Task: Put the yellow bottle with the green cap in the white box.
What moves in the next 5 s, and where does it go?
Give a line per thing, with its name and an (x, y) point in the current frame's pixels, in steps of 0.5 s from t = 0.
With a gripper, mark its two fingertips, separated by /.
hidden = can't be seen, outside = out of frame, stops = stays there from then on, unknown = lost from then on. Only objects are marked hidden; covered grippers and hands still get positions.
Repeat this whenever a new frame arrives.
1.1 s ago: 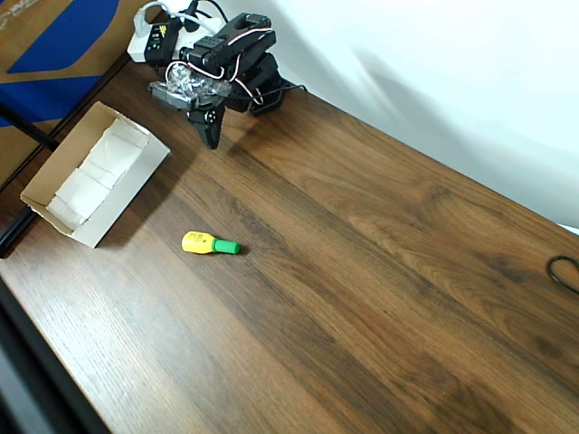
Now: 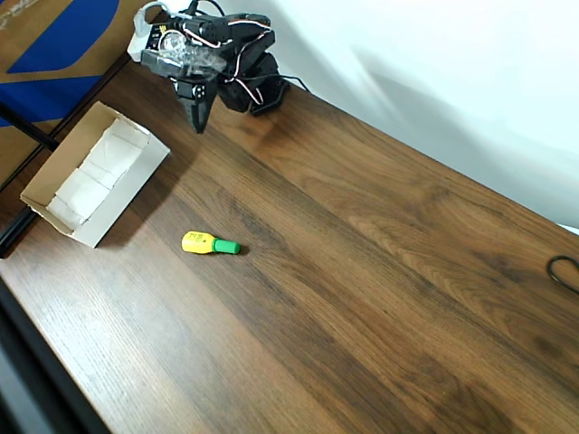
yellow bottle with green cap: (209, 244) (209, 244) (209, 244) (209, 244) (209, 244) (209, 244) (209, 244) (209, 244) (209, 244) (210, 236) (177, 209)
black robot gripper: (198, 133)/(202, 132) (205, 137)/(209, 136) (200, 154)/(204, 152) (186, 177)/(192, 173) (202, 218)/(210, 203) (215, 237)/(222, 218) (217, 241)/(223, 222) (218, 246)/(224, 225) (219, 250)/(226, 228) (222, 245)/(227, 227) (188, 219)/(196, 208)

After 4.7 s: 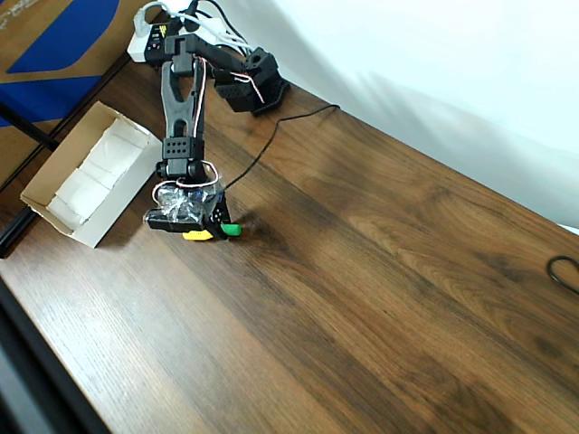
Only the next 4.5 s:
yellow bottle with green cap: (210, 231) (154, 194) (114, 157) (111, 149) (105, 155) (90, 155) (107, 173) stops
black robot gripper: (224, 240)/(228, 226) (164, 206)/(174, 196) (116, 171)/(132, 166) (108, 164)/(124, 162) (101, 168)/(115, 167) (83, 167)/(99, 168) (95, 169)/(110, 170) (128, 165)/(140, 165) (161, 161)/(169, 161) (194, 157)/(198, 156)

